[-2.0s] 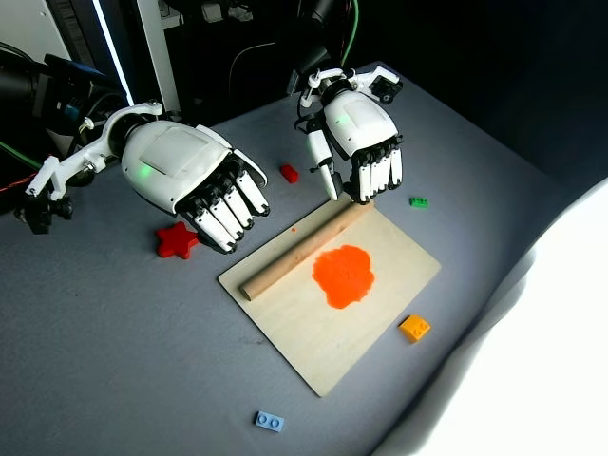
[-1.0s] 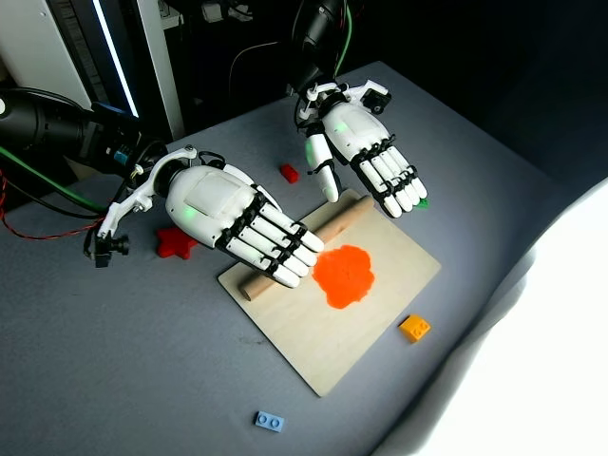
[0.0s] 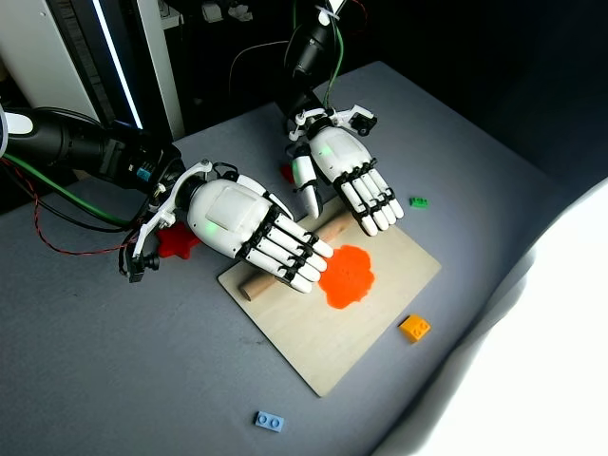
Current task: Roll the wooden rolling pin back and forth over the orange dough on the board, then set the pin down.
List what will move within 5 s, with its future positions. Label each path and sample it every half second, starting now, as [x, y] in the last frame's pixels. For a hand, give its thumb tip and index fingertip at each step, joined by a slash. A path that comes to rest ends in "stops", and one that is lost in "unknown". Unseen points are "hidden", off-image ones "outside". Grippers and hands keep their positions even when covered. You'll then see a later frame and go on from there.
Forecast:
wooden rolling pin: [307, 248] [307, 248] [307, 248] [307, 248] [308, 250] [309, 252] [311, 255] [315, 262] [318, 267] [322, 270] [326, 273]
left robot hand: [293, 220]/[332, 254] [294, 220]/[332, 254] [294, 227]/[331, 262] [294, 234]/[331, 270] [298, 234]/[335, 270] [303, 235]/[340, 270] [306, 240]/[341, 279] [312, 247]/[348, 286] [315, 255]/[351, 295] [318, 260]/[354, 300] [321, 264]/[358, 305]
right robot hand: [315, 218]/[372, 235] [315, 222]/[372, 238] [316, 224]/[372, 240] [316, 225]/[372, 241] [318, 228]/[373, 244] [319, 230]/[374, 247] [319, 232]/[375, 250] [322, 235]/[377, 252] [326, 237]/[381, 256] [331, 241]/[386, 259] [332, 250]/[389, 269]

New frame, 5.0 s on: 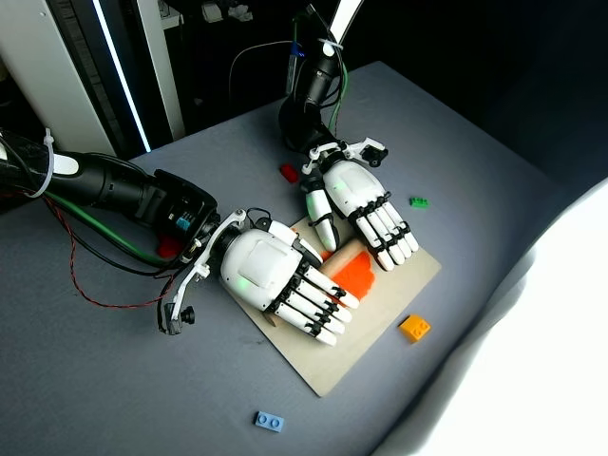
wooden rolling pin: [326, 273] [329, 276] [334, 284] [337, 288] [343, 293] [349, 297] [354, 300] [358, 303] stops
left robot hand: [321, 264]/[358, 305] [326, 267]/[362, 309] [330, 276]/[367, 318] [333, 277]/[371, 321] [338, 284]/[375, 329] [342, 290]/[379, 337] [343, 295]/[380, 343] [345, 300]/[383, 348] stops
right robot hand: [332, 250]/[389, 269] [333, 254]/[390, 273] [337, 258]/[394, 277] [341, 263]/[399, 282] [346, 270]/[405, 290] [350, 274]/[411, 295] [356, 278]/[417, 299] [360, 282]/[421, 305] [361, 283]/[421, 307] stops

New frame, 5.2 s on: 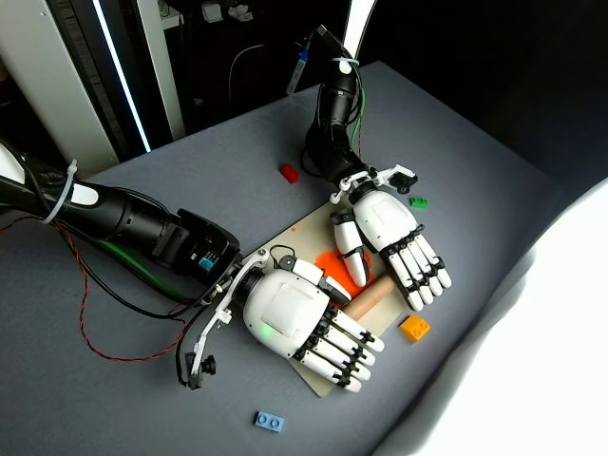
wooden rolling pin: [359, 306] [358, 306] [355, 304] [351, 301] [347, 298] [345, 296] [343, 293] [339, 289] [335, 284] [331, 280] [326, 276]
left robot hand: [350, 301]/[383, 348] [350, 298]/[383, 344] [345, 293]/[378, 338] [338, 283]/[370, 327] [333, 276]/[366, 318] [331, 274]/[366, 317] [327, 271]/[362, 313] [321, 268]/[355, 309] [313, 267]/[346, 308] [308, 266]/[340, 306] [303, 262]/[335, 301]
right robot hand: [362, 285]/[418, 310] [361, 283]/[415, 309] [358, 280]/[412, 306] [355, 277]/[409, 304] [352, 273]/[406, 301] [350, 264]/[403, 291] [348, 258]/[401, 285] [343, 254]/[395, 282] [338, 250]/[388, 279] [336, 243]/[386, 273] [329, 239]/[378, 269]

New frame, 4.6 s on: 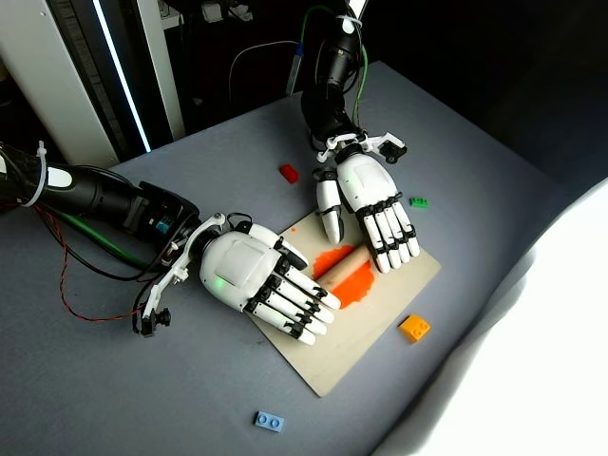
wooden rolling pin: [330, 279] [325, 275] [320, 269] [314, 262] [311, 259] stops
left robot hand: [307, 266]/[339, 305] [302, 261]/[334, 300] [297, 255]/[328, 294] [293, 251]/[324, 288] [291, 248]/[321, 284] [290, 245]/[320, 282] [291, 246]/[321, 282] [293, 246]/[324, 284] [298, 248]/[328, 286] [309, 247]/[341, 288] [316, 265]/[353, 314]
right robot hand: [335, 242]/[385, 272] [328, 238]/[377, 268] [321, 234]/[369, 265] [315, 230]/[362, 261] [312, 225]/[357, 257] [310, 223]/[354, 255] [310, 222]/[354, 254] [312, 222]/[357, 254] [318, 222]/[365, 254] [325, 225]/[375, 259] [340, 228]/[391, 265]

